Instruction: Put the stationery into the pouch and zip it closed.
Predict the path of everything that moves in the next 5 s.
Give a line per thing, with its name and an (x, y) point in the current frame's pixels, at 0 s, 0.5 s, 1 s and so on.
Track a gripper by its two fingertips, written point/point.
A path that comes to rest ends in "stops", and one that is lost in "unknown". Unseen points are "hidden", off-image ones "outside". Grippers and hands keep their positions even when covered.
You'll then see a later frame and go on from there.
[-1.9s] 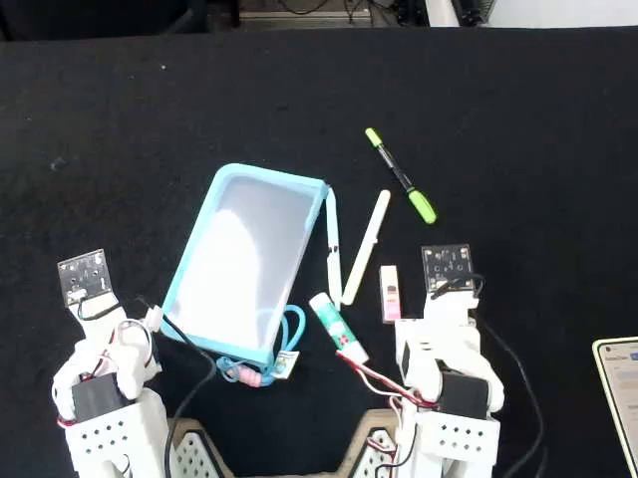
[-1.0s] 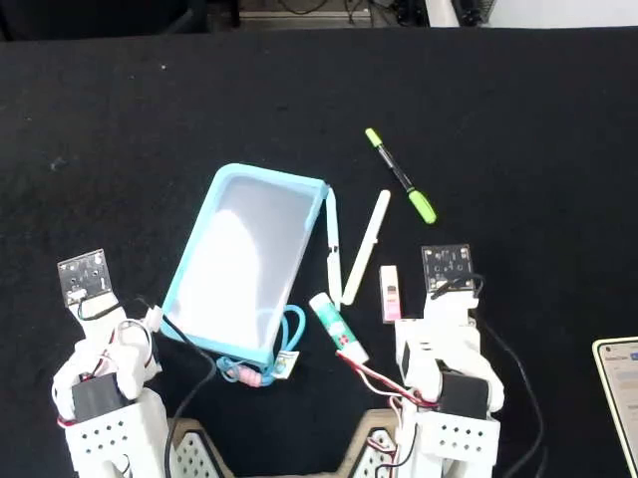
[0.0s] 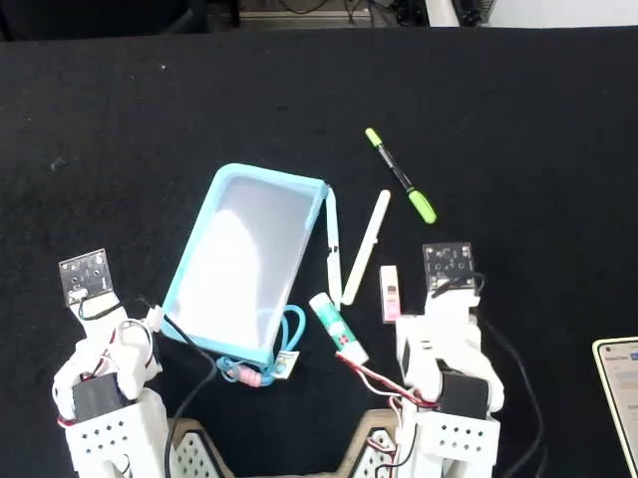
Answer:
translucent blue zip pouch: (245, 263) (245, 263) (245, 263) (245, 263) (245, 263) (243, 257) (237, 241) (235, 235) (236, 241) stops
left gripper: (97, 303)/(105, 301) (99, 269)/(107, 268) (99, 242)/(107, 241) (77, 241)/(85, 239) (48, 254)/(56, 251) stops
right gripper: (439, 291)/(447, 291) (423, 247)/(433, 245) (365, 246)/(375, 240) (273, 317)/(285, 298) (241, 379)/(257, 344) (240, 386)/(254, 349) (245, 364)/(262, 330) (257, 348)/(278, 317) (262, 359)/(282, 328) (250, 364)/(269, 334) (258, 358)/(268, 342)

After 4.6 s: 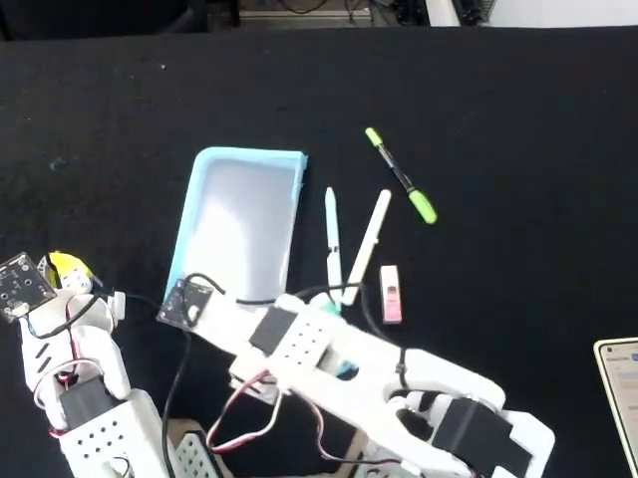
translucent blue zip pouch: (236, 241) (236, 241) (236, 241) (233, 227) (229, 213) (233, 220) (237, 227) (238, 235) (244, 240) (233, 251) (240, 262)
left gripper: (48, 254)/(56, 251) (48, 254)/(56, 251) (48, 254)/(56, 251) (70, 245)/(78, 243) (92, 237)/(101, 236) (84, 236)/(93, 235) (68, 228)/(77, 227) (21, 189)/(29, 187) (90, 184)/(99, 183) (203, 231)/(211, 235) (196, 224)/(204, 228)
right gripper: (249, 365)/(267, 337) (260, 356)/(268, 344) (261, 353)/(267, 344) (253, 304)/(260, 293) (244, 255)/(252, 243) (242, 248)/(251, 234) (242, 243)/(252, 227) (248, 250)/(260, 230) (251, 252)/(263, 230) (230, 230)/(242, 203) (241, 264)/(252, 236)

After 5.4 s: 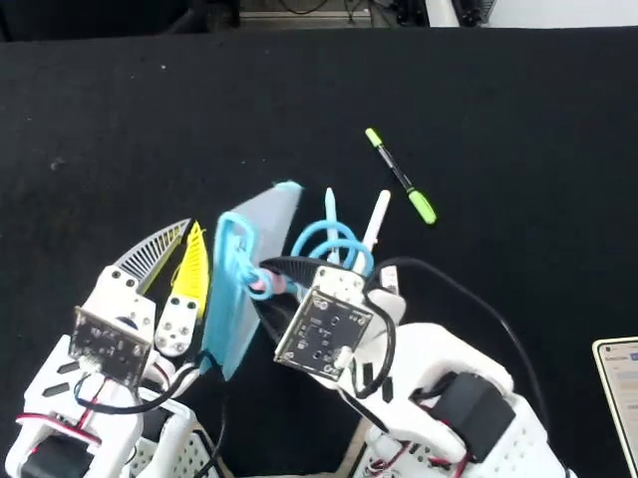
translucent blue zip pouch: (245, 271) (216, 243) (221, 220) (250, 223) (249, 245) (250, 264) (253, 276) (256, 278) (260, 278) (261, 280) (252, 277)
light blue pen: (333, 249) (333, 249) hidden hidden hidden hidden (319, 252) stops
left gripper: (190, 219)/(197, 222) (192, 234)/(199, 238) (207, 242)/(216, 248) (215, 232)/(227, 241) (191, 240)/(199, 245) (151, 209)/(159, 212) (141, 194)/(151, 199) (178, 203)/(190, 212) (191, 205)/(205, 216) (202, 214)/(212, 224) (189, 217)/(195, 222)
right gripper: (250, 292)/(260, 263) (228, 225)/(241, 197) (217, 203)/(230, 177) (224, 204)/(238, 182) (227, 226)/(240, 205) (239, 257)/(251, 235) (248, 277)/(260, 255) (254, 281)/(266, 260) (256, 282)/(268, 261) (257, 282)/(269, 262) (267, 283)/(278, 264)

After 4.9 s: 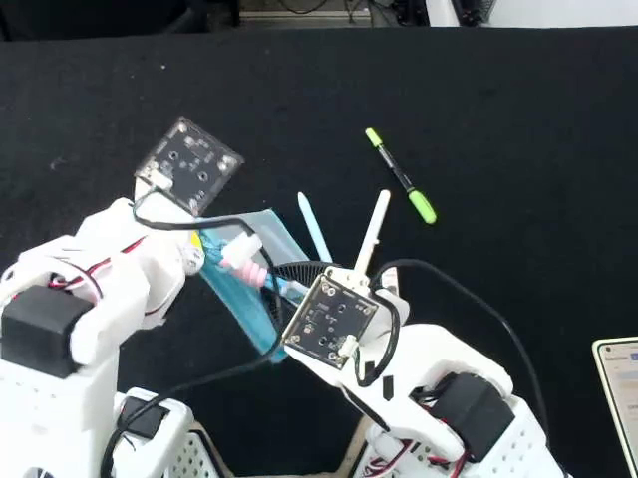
translucent blue zip pouch: (254, 279) (245, 268) (233, 257) (220, 247) (215, 243) (215, 243) (214, 244) (213, 245) (215, 246) (218, 246) (221, 243)
left gripper: (192, 216)/(198, 221) (176, 221)/(182, 226) (162, 216)/(168, 221) (147, 210)/(154, 216) (142, 208)/(149, 214) (142, 208)/(149, 214) (139, 207)/(146, 212) (137, 206)/(144, 211) (139, 207)/(146, 212) (143, 207)/(150, 213) (146, 207)/(153, 213)
right gripper: (260, 285)/(271, 266) (296, 276)/(306, 257) (273, 278)/(290, 244) (250, 279)/(274, 231) (262, 296)/(289, 239) (237, 302)/(261, 248) (192, 284)/(215, 228) (182, 272)/(202, 219) (191, 256)/(203, 227) (233, 261)/(242, 244) (289, 272)/(299, 253)

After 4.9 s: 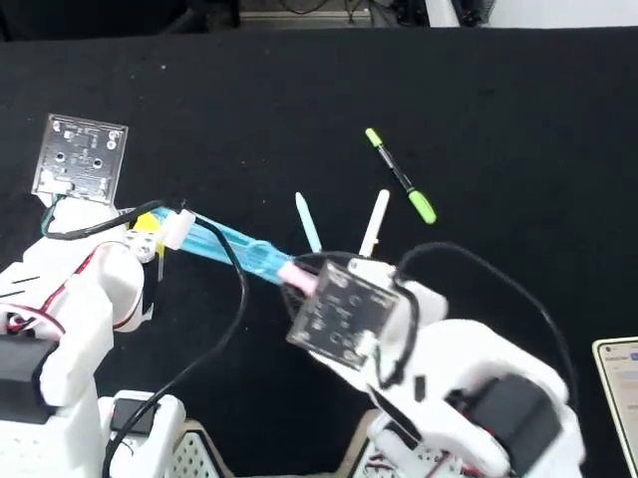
translucent blue zip pouch: (221, 245) (221, 236) (215, 221) (232, 237) (232, 242) (227, 258) (228, 261) (223, 270) (219, 271) (215, 270) (210, 269)
left gripper: (147, 207)/(154, 213) (145, 206)/(152, 212) (136, 185)/(143, 190) (162, 205)/(169, 210) (159, 216)/(166, 221) (156, 238)/(162, 244) (156, 244)/(162, 250) (156, 254)/(162, 260) (152, 255)/(158, 261) (147, 252)/(153, 258) (143, 250)/(149, 256)
right gripper: (281, 279)/(291, 259) (323, 245)/(333, 227) (297, 214)/(308, 199) (303, 270)/(326, 230) (296, 293)/(316, 247) (279, 302)/(305, 244) (267, 312)/(292, 254) (253, 293)/(283, 234) (263, 298)/(292, 240) (280, 310)/(307, 253) (296, 323)/(321, 266)

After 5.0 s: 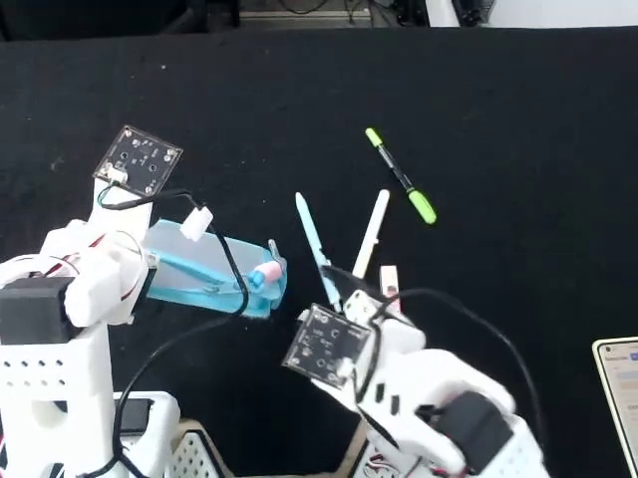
translucent blue zip pouch: (210, 269) (207, 265) (203, 262) (195, 265) (194, 267) (197, 275) (199, 270) (204, 257) (187, 252) (179, 253) (179, 253)
left gripper: (143, 250)/(149, 256) (143, 246)/(149, 252) (143, 242)/(149, 248) (141, 240)/(147, 246) (141, 239)/(147, 245) (155, 243)/(161, 249) (149, 239)/(155, 245) (136, 230)/(142, 236) (116, 237)/(122, 243) (108, 239)/(114, 245) (108, 239)/(114, 245)
right gripper: (296, 323)/(321, 266) (283, 292)/(314, 237) (269, 261)/(306, 208) (254, 308)/(279, 250) (242, 302)/(267, 243) (240, 328)/(251, 283) (257, 317)/(266, 293) (295, 299)/(306, 278) (290, 268)/(303, 248) (295, 259)/(308, 239) (302, 261)/(315, 241)

